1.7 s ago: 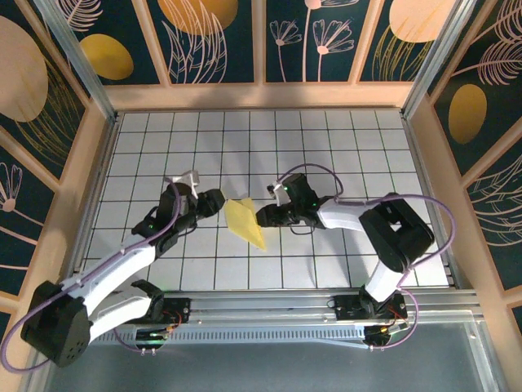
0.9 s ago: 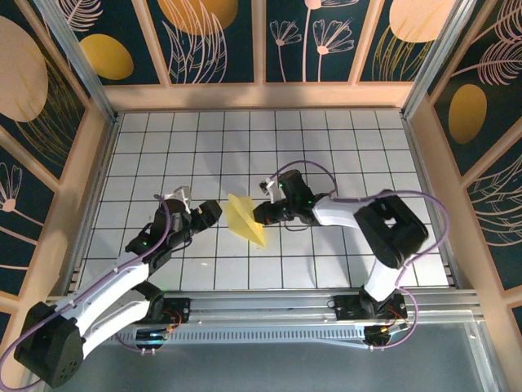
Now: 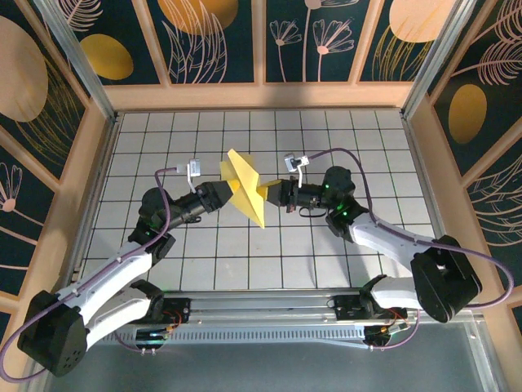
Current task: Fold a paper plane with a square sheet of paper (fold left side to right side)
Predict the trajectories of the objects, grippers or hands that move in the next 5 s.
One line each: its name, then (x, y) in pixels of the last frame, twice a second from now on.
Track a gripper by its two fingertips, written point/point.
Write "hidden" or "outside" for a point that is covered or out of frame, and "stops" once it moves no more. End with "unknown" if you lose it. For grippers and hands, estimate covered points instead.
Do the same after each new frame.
yellow folded paper: (243, 185) (242, 187) (241, 189) (240, 188) (240, 186) (240, 185) (239, 184) (243, 179) (260, 185) (277, 204) (276, 205)
robot's left gripper: (235, 181)/(238, 182) (236, 182)/(238, 183) (235, 183)/(238, 183) (236, 183)/(237, 183) (235, 181)/(235, 181) (234, 180)/(235, 180) (235, 180)/(235, 180) (226, 182)/(231, 182) (186, 188)/(196, 184) (185, 193)/(195, 189) (199, 195)/(210, 191)
robot's right gripper: (258, 190)/(258, 190) (253, 193)/(253, 193) (252, 193)/(252, 193) (251, 194)/(251, 194) (262, 187)/(268, 180) (255, 206)/(260, 202) (247, 198)/(249, 195) (249, 194)/(249, 194) (267, 192)/(267, 192) (278, 211)/(278, 211) (262, 215)/(278, 207)

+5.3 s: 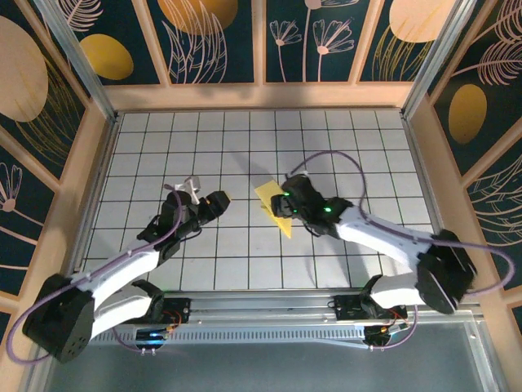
yellow folded paper: (276, 206) (276, 206) (268, 204) (260, 202) (241, 198) (244, 208) (247, 216) (249, 220) (253, 221) (257, 223) (260, 224)
robot's left gripper: (218, 201)/(228, 195) (247, 202)/(257, 196) (261, 199)/(267, 196) (259, 195)/(260, 195) (231, 194)/(231, 194) (234, 203)/(234, 204) (236, 206)/(236, 206) (237, 209)/(238, 209) (239, 212)/(239, 212) (223, 211)/(233, 213) (233, 221)/(242, 224)
robot's right gripper: (277, 201)/(298, 198) (307, 195)/(327, 201) (313, 191)/(331, 198) (314, 194)/(329, 199) (296, 202)/(309, 202) (264, 220)/(274, 213) (257, 213)/(261, 207) (257, 209)/(259, 206) (255, 203)/(256, 202) (259, 206)/(260, 206) (271, 203)/(271, 203)

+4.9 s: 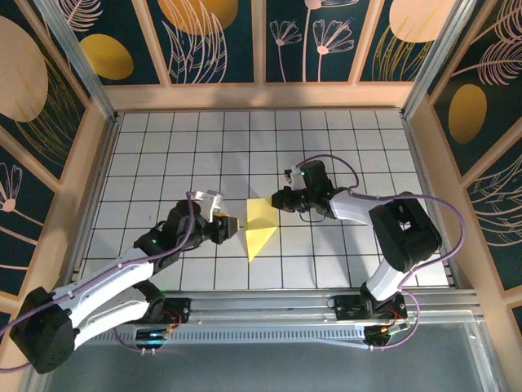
yellow folded paper: (260, 224) (261, 224) (262, 225) (262, 225) (264, 226) (267, 226) (270, 226) (274, 227) stops
robot's left gripper: (228, 217)/(237, 220) (258, 229)/(270, 236) (263, 235)/(275, 244) (257, 237)/(265, 243) (259, 240)/(262, 242) (263, 242)/(263, 242) (266, 239)/(266, 239) (271, 241)/(271, 241) (278, 240)/(278, 240) stops
robot's right gripper: (270, 203)/(270, 203) (273, 204)/(273, 204) (273, 204)/(273, 204) (273, 205)/(273, 205) (274, 206)/(275, 206) (293, 193)/(302, 197) (313, 202)/(322, 207) (305, 207)/(313, 211) (297, 209)/(304, 212) (290, 213)/(297, 216) (286, 216)/(293, 219)

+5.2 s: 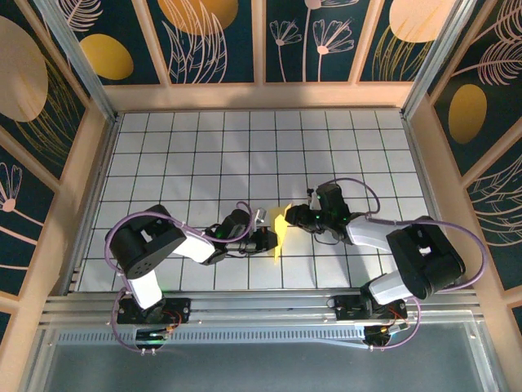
robot's left gripper: (279, 241)/(279, 241) (280, 242)/(280, 242) (280, 242)/(280, 241) (280, 242)/(280, 242) (273, 239)/(279, 237) (272, 234)/(279, 231) (276, 232)/(280, 230) (271, 231)/(276, 229) stops

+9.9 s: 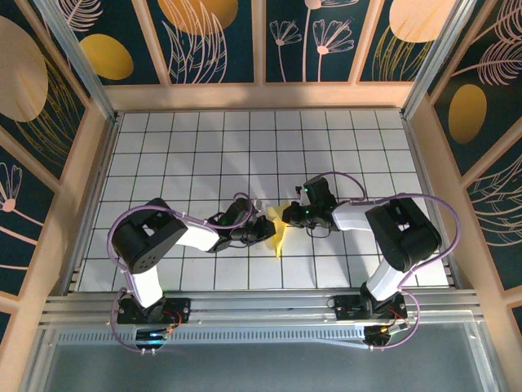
robot's left gripper: (274, 231)/(275, 230) (266, 223)/(269, 222) (285, 234)/(285, 233) (283, 240)/(283, 240) stops
robot's right gripper: (283, 219)/(283, 219) (283, 219)/(283, 219) (283, 219)/(283, 219) (283, 219)/(283, 219) (283, 219)/(283, 219) (283, 219)/(283, 219) (287, 211)/(287, 211) (284, 221)/(285, 221) (282, 215)/(283, 215) (283, 214)/(283, 214) (284, 205)/(285, 205)

